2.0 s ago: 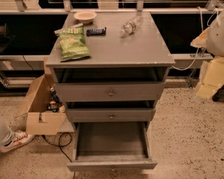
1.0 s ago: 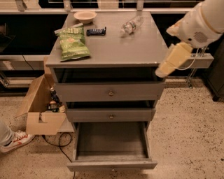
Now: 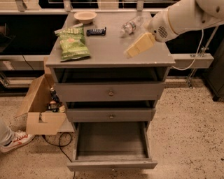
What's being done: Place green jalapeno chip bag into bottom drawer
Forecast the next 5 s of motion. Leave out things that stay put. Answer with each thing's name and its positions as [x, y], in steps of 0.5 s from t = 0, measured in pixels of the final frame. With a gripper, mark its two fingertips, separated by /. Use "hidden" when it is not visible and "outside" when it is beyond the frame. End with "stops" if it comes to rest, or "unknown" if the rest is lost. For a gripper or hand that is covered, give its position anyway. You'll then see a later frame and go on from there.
green jalapeno chip bag: [73, 43] [73, 43] [73, 43] [73, 43] [73, 43] [73, 43] [73, 43] [78, 41] [84, 40] [99, 35] [111, 34]
robot gripper: [125, 55]/[132, 45] [112, 56]/[120, 45] [96, 54]/[106, 43] [79, 49]/[90, 38] [62, 45]/[74, 34] [57, 47]/[70, 36] [51, 49]/[65, 38] [62, 47]/[72, 37] [73, 44]/[80, 37] [93, 38]/[98, 33] [105, 37]/[110, 33]

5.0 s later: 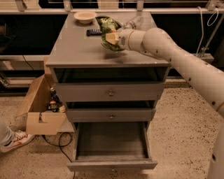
green jalapeno chip bag: [111, 34] [110, 36] [109, 43] [106, 62] [105, 71] [106, 83] [111, 113] [109, 125] [106, 130] [108, 131] [111, 134]
robot gripper: [105, 37]/[110, 33] [105, 40]/[109, 35] [105, 47]/[109, 42] [102, 67]/[107, 61] [102, 76]/[107, 69] [103, 87]/[108, 81] [108, 117]/[112, 111] [107, 130]/[110, 124] [104, 134]/[108, 128] [106, 135]/[109, 130] [110, 137]/[113, 132]

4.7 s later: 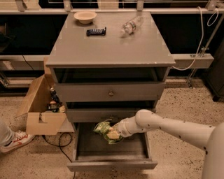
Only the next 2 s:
green jalapeno chip bag: [109, 132] [113, 134] [116, 137] [118, 138] [121, 140]
robot gripper: [107, 135]/[110, 130] [111, 138]/[115, 133] [114, 139]/[117, 135] [116, 141]/[119, 136] [118, 142]/[121, 138]

